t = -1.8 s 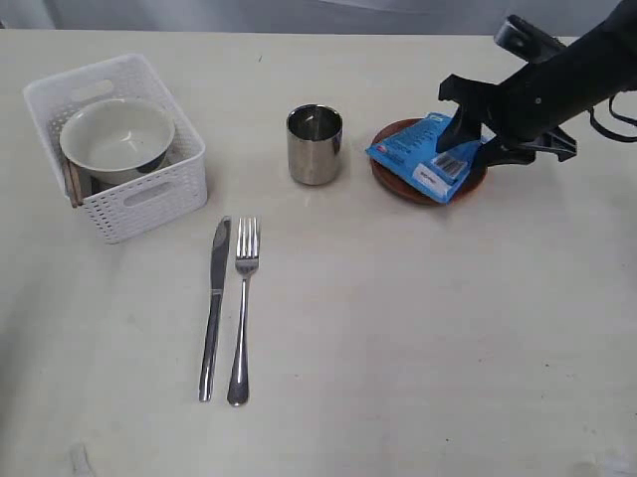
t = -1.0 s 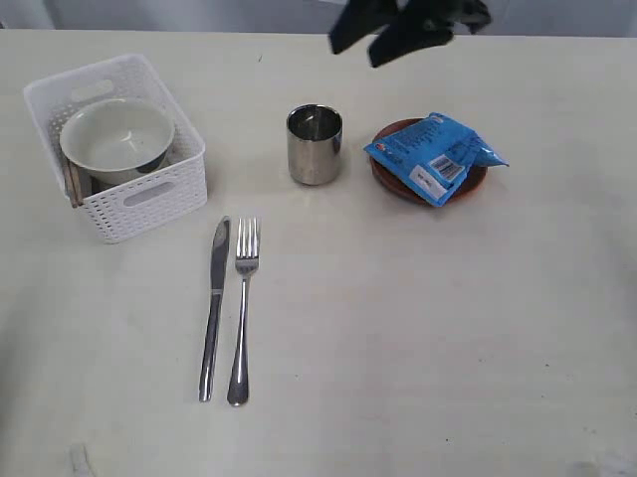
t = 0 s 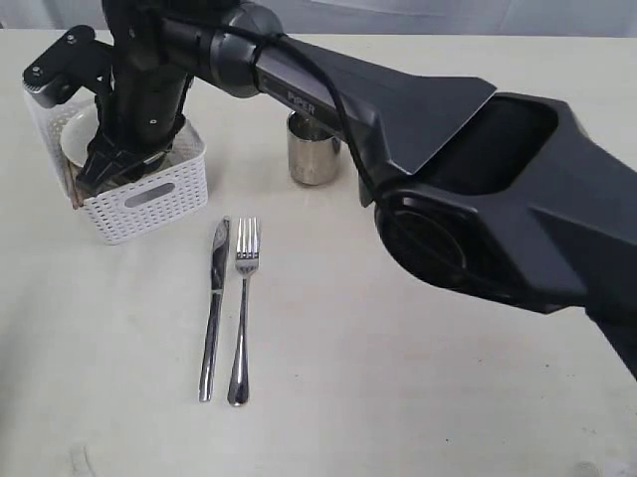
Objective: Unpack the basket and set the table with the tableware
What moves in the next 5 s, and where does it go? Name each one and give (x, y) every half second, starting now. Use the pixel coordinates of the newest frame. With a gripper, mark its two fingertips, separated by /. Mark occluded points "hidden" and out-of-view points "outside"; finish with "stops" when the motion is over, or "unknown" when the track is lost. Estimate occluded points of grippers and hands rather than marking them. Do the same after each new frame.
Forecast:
white plastic basket: (116, 148) (130, 150) (144, 152) stops
white ceramic bowl: (117, 140) (133, 116) (148, 91) (259, 106) (370, 120) (390, 176) (387, 241) (386, 283) stops
wooden chopstick: (67, 167) (77, 168) (88, 169) stops
wooden chopstick: (73, 166) (84, 166) (95, 166) stops
robot's right gripper: (114, 184)/(143, 152) (124, 182)/(129, 175) (114, 122)/(117, 117) (128, 38)/(132, 32) (289, 116)/(293, 111) (367, 244)/(372, 240) (348, 311)/(352, 306) (356, 342)/(371, 306) (238, 265)/(281, 233) (48, 141)/(107, 142) (46, 181)/(97, 185)

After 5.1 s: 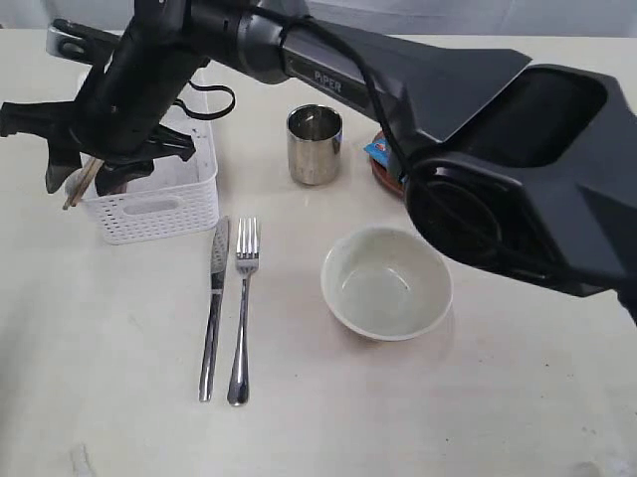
white plastic basket: (144, 152) (135, 150) (38, 137) stops
dark red wooden spoon: (125, 164) hidden (11, 156) stops
wooden chopstick: (88, 169) (74, 165) (49, 128) (148, 80) (257, 65) (405, 182) (522, 277) (509, 282) (472, 303) (463, 300) (463, 300)
wooden chopstick: (95, 166) (80, 163) (58, 133) (156, 83) (265, 67) (415, 186) (532, 283) (521, 288) (535, 311) (613, 326) (626, 320)
robot's right gripper: (42, 184)/(94, 188) (33, 187)/(65, 193) (46, 178)/(53, 179) (140, 114)/(147, 114) (263, 69)/(270, 70) (555, 273)/(562, 274) (525, 336)/(532, 338) (508, 336)/(515, 338) (491, 341)/(535, 354) (532, 300)/(580, 306) (602, 314)/outside

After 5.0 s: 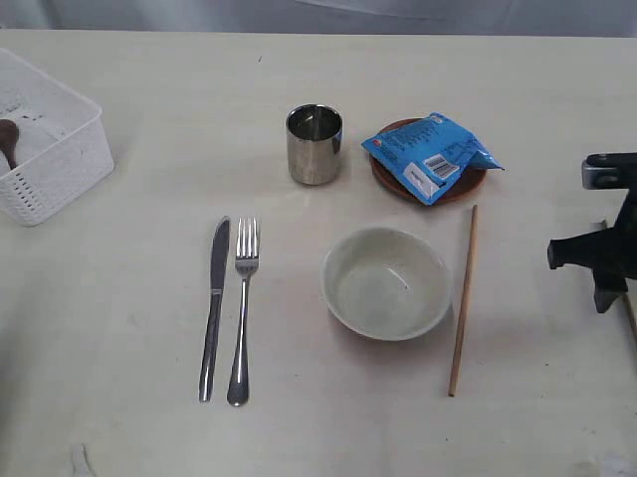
dark red wooden spoon: (11, 156) (11, 156) (11, 156) (11, 156) (11, 156) (11, 156) hidden hidden hidden hidden (66, 55)
robot's left gripper: outside outside outside outside outside outside outside outside/(30, 148) outside/(18, 171) (8, 149)/(15, 149) (7, 58)/(14, 58)
robot's right gripper: (602, 314)/outside (554, 135)/(604, 146) (604, 56)/outside (571, 67)/(619, 70) (571, 67)/(619, 70) (571, 72)/(620, 74) (572, 75)/(620, 76) stops

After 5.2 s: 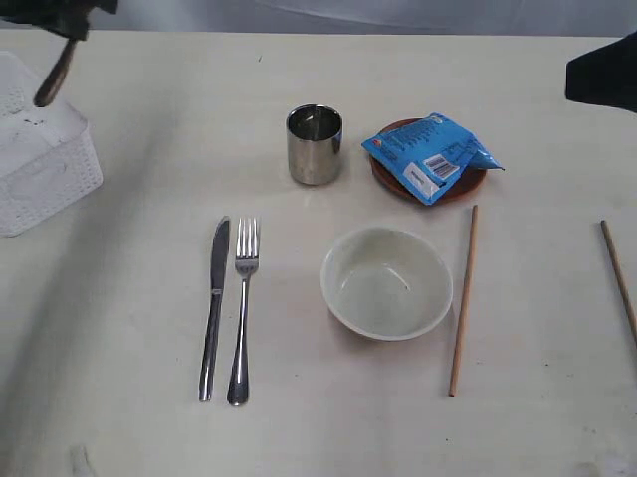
dark red wooden spoon: (66, 55) (284, 136) (311, 257) (330, 274) (340, 275) stops
wooden chopstick: (626, 320) (626, 320) (626, 320) (626, 320) (626, 320) (626, 320) (626, 320) (626, 320) (621, 318) (589, 299) (520, 239)
robot's left gripper: (85, 32)/(91, 33) (315, 141)/(318, 146) (315, 251)/(314, 258) (336, 277)/(336, 284) (342, 250)/(338, 300) (306, 128)/(314, 156) outside outside outside stops
robot's right gripper: (571, 79)/(619, 80) (610, 95)/outside (621, 96)/outside (621, 96)/outside (621, 96)/outside outside (613, 235)/outside (619, 289)/outside (609, 314)/(628, 318) (582, 282)/(587, 283) (512, 223)/(517, 222)

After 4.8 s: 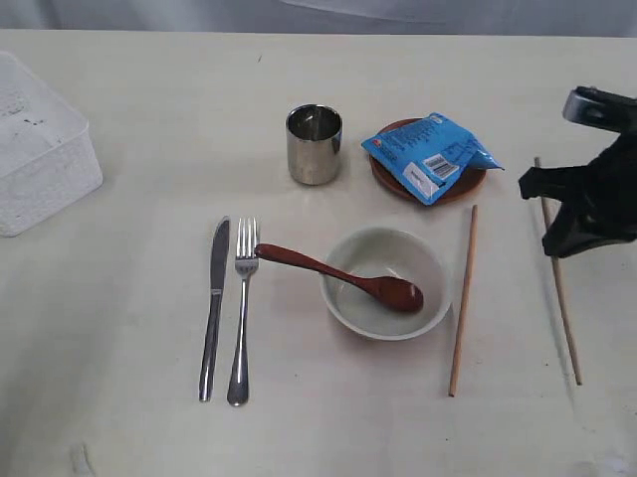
wooden chopstick: (558, 270) (463, 193) (406, 205) (388, 264) (365, 268) (358, 275) (354, 279) stops
robot's right gripper: (547, 252)/(552, 253) (450, 197)/(453, 193) (397, 212)/(393, 207) (403, 262)/(397, 260) (367, 265)/(361, 264) (364, 273)/(359, 271) (379, 280)/(335, 259) (393, 256)/(357, 213) (496, 231)/(539, 229) (455, 285)/(510, 300) (462, 283)/(515, 299)

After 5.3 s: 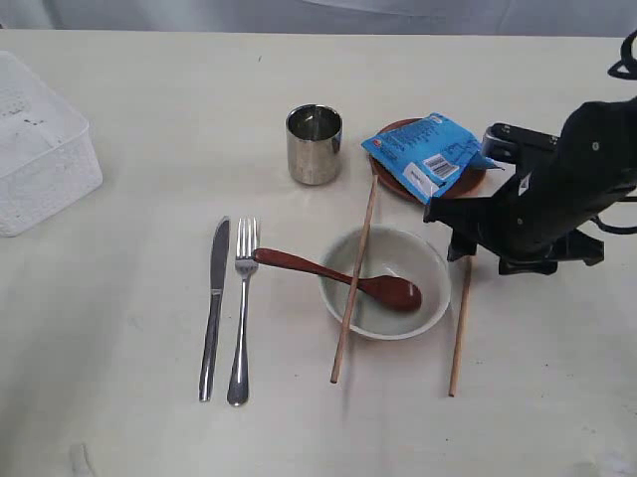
wooden chopstick: (463, 300) (483, 301) (532, 289) (539, 164) (470, 195) (409, 239) (411, 245) (411, 247) (406, 258) (401, 273) (402, 284)
robot's right gripper: (451, 258)/(502, 272) (471, 262)/(484, 264) (494, 246)/(499, 244) (502, 154)/(505, 148) (444, 234)/(437, 230) (396, 279)/(389, 277) (400, 292)/(394, 290) (390, 286)/(383, 283) (390, 291)/(385, 287) (378, 302)/(372, 298) (377, 313)/(372, 309)

